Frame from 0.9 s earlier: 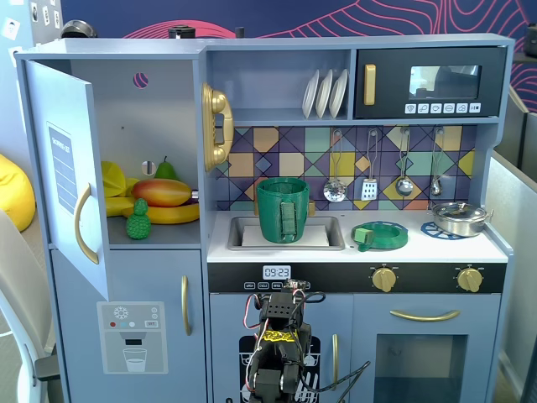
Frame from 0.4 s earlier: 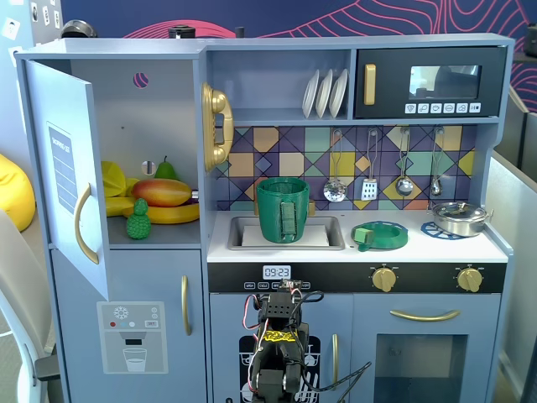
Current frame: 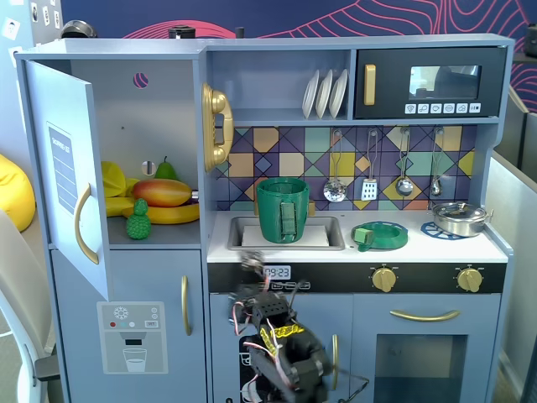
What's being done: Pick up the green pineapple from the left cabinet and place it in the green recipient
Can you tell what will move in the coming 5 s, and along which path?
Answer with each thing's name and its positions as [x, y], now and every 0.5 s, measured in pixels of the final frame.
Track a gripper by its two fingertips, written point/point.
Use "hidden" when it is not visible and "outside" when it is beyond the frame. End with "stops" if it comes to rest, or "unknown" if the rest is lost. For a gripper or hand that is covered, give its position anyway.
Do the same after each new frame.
green toy pineapple: [138, 221] [138, 221] [138, 221] [138, 221] [138, 221] [138, 221] [139, 220] [138, 219] [144, 212] [150, 206] hidden
gripper: [241, 305]/[241, 305] [178, 258]/[178, 259] [175, 228]/[179, 256] [166, 219]/[170, 248] [159, 211]/[162, 240] [154, 208]/[156, 236] [147, 205]/[149, 230] [139, 209]/[140, 216] [139, 207]/[142, 213] [155, 187]/[157, 193] [200, 166]/[202, 173]

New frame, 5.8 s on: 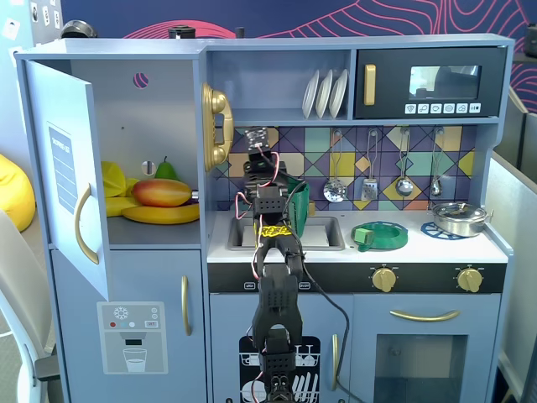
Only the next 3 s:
gripper: [261, 145]/[263, 151] [277, 151]/[279, 157] [289, 153]/[291, 176] [288, 158]/[289, 186] [292, 217]/[293, 245] [292, 305]/[290, 331] [288, 356]/[286, 376]

